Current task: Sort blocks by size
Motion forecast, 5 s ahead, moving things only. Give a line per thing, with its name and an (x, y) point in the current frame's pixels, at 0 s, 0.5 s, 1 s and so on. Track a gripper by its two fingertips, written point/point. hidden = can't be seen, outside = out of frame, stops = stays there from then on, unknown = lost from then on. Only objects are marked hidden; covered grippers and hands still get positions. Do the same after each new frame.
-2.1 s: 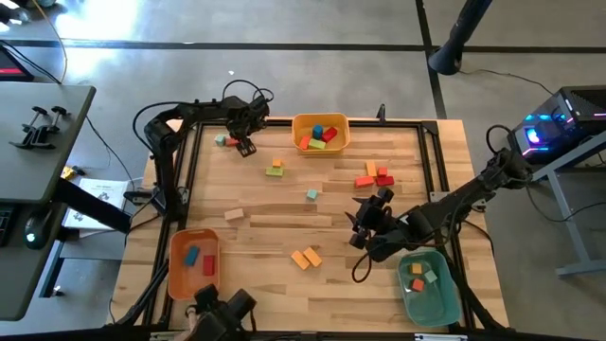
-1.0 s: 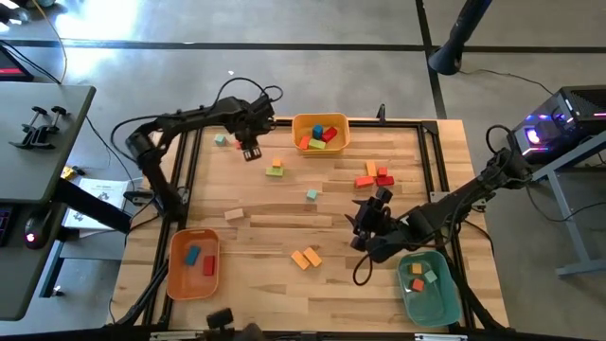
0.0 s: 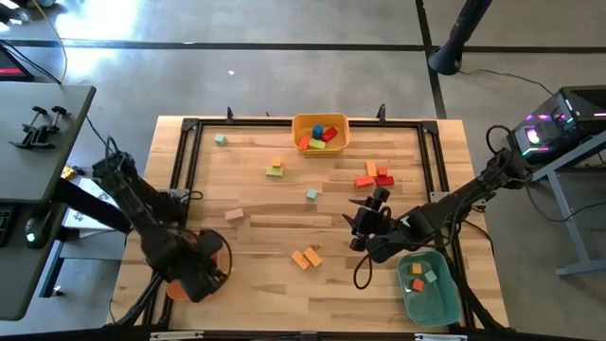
coral red rectangular block: (364, 181) (364, 181) hidden hidden hidden hidden hidden (364, 181) (361, 184) hidden (330, 139)
robot's left gripper: (206, 261)/(210, 266) (193, 256)/(203, 263) (222, 232)/(233, 241) (278, 185)/(286, 197) (281, 176)/(287, 188) (285, 176)/(290, 187) (288, 185)/(292, 197) (289, 192)/(292, 205) stops
robot's right gripper: (343, 213)/(349, 200) (341, 204)/(346, 191) (332, 194)/(335, 181) (302, 198)/(301, 185) (313, 193)/(315, 182) (330, 199)/(333, 189) (350, 193)/(352, 179) (364, 190)/(363, 175) (358, 190)/(358, 183) (326, 139)/(328, 132) (335, 144)/(336, 134)

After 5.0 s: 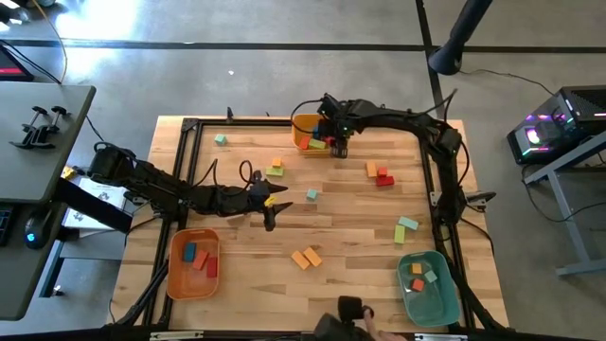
robot's left gripper: (288, 190)/(293, 203) (288, 189)/(292, 202) (288, 189)/(292, 202) (287, 190)/(292, 203) (285, 195)/(290, 208) (285, 203)/(289, 216) (287, 244)/(284, 261) (301, 221)/(306, 235) (304, 202)/(312, 216) (308, 190)/(317, 203) (309, 178)/(318, 190)
robot's right gripper: (335, 144)/(336, 134) (312, 132)/(319, 120) (316, 131)/(321, 123) (315, 122)/(316, 120) (321, 132)/(322, 131) (330, 200)/(330, 199) (335, 220)/(335, 220) (334, 251)/(334, 251) stops

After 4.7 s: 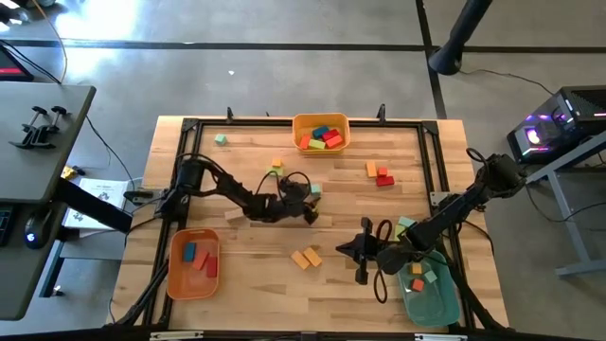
teal cube: (315, 189) (319, 203) (322, 217) (324, 225) (326, 227) (327, 226) (336, 233) (369, 258) hidden hidden (413, 295)
robot's left gripper: (307, 184)/(317, 195) (312, 179)/(319, 190) (326, 216)/(326, 221) (331, 232)/(329, 239) (332, 227)/(331, 233) (335, 225)/(333, 232) (336, 221)/(334, 231) (339, 210)/(336, 224) (339, 206)/(337, 221) stops
robot's right gripper: (336, 249)/(336, 249) (335, 246)/(335, 245) (341, 258)/(341, 257) (343, 238)/(342, 227) (331, 234)/(329, 221) (326, 226)/(326, 217) (331, 232)/(331, 225) (383, 274)/(385, 265) (420, 306)/(426, 299) (425, 306)/(433, 293) (373, 221)/(381, 208)

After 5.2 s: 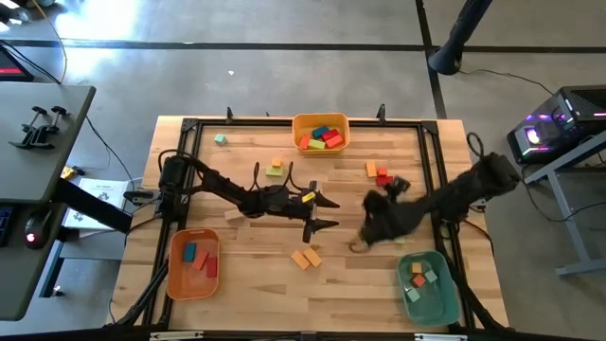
coral red cube: (383, 171) hidden hidden hidden hidden (343, 216) (341, 230) (342, 231) (340, 227) stops
robot's left gripper: (340, 208)/(339, 223) (339, 203)/(339, 218) (338, 207)/(338, 221) (333, 218)/(333, 234) (307, 212)/(310, 228) (319, 216)/(325, 231) (341, 224)/(345, 239) (340, 227)/(344, 241) (341, 226)/(345, 239) (337, 222)/(341, 234) (342, 222)/(345, 234)
robot's right gripper: (374, 196)/(382, 185) (374, 166)/(382, 156) (377, 168)/(387, 161) (377, 175)/(386, 169) (364, 184)/(369, 179) (335, 228)/(335, 220) (334, 234)/(333, 225) (335, 236)/(333, 227) (333, 233)/(332, 225) stops

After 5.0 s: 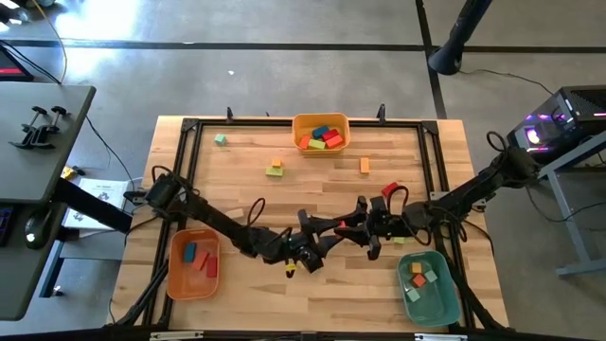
coral red cube: (341, 224) (340, 226) (340, 233) (340, 238) (342, 237) hidden hidden (435, 297) stops
robot's left gripper: (342, 222)/(345, 234) (344, 220)/(347, 231) (344, 228)/(346, 234) (346, 232)/(347, 238) (347, 233)/(347, 239) (339, 218)/(340, 229) (336, 213)/(337, 224) (321, 198)/(323, 209) (271, 170)/(277, 178) (218, 177)/(224, 186) (224, 208)/(227, 219)
robot's right gripper: (335, 229)/(333, 222) (334, 232)/(333, 224) (338, 240)/(335, 226) (342, 239)/(340, 225) (338, 239)/(337, 231) (395, 263)/(397, 256) (431, 305)/(439, 294) (378, 249)/(385, 236) (348, 239)/(349, 222) (340, 224)/(343, 208) (341, 232)/(343, 216)

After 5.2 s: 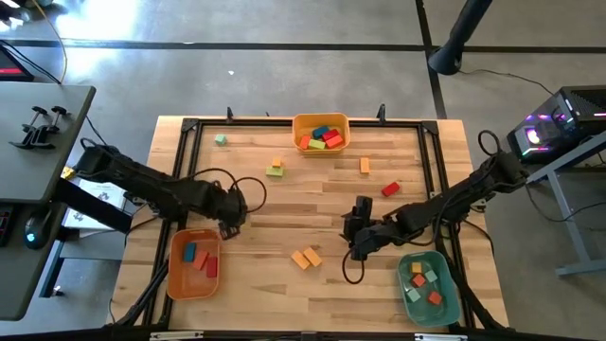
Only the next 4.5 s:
orange rectangular block: (300, 260) (300, 260) (300, 260) (300, 260) (300, 260) (300, 260) (300, 260) (300, 260) (297, 257) (281, 246)
robot's left gripper: (228, 206)/(233, 219) (233, 206)/(236, 220) (274, 204)/(274, 210) (326, 135)/(327, 140) (309, 117)/(311, 125) (303, 118)/(306, 128) (308, 183)/(309, 193) (300, 250)/(299, 260) (293, 257)/(290, 272) (276, 235)/(274, 253)
robot's right gripper: (340, 234)/(342, 217) (345, 243)/(346, 226) (368, 233)/(373, 217) (366, 229)/(372, 213) (366, 229)/(372, 214) (364, 230)/(371, 215) (351, 237)/(357, 222) (338, 241)/(340, 224) (335, 241)/(335, 224) (333, 234)/(335, 218)

